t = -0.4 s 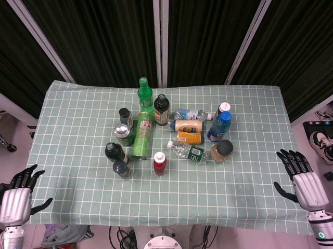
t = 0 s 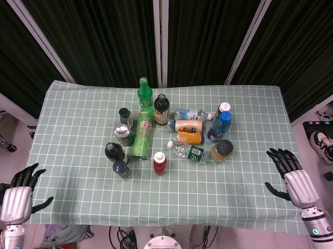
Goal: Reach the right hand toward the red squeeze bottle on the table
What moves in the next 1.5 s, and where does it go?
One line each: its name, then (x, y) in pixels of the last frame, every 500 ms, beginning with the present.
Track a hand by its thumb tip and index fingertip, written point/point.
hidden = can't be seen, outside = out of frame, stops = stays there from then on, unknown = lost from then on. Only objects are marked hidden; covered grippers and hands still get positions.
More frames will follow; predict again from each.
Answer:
left hand: (53, 198)/(45, 170) (50, 202)/(41, 174) (46, 204)/(37, 176) (44, 206)/(34, 179)
right hand: (266, 183)/(267, 152) (197, 181)/(190, 145) (164, 177)/(155, 143) (157, 169)/(152, 153)

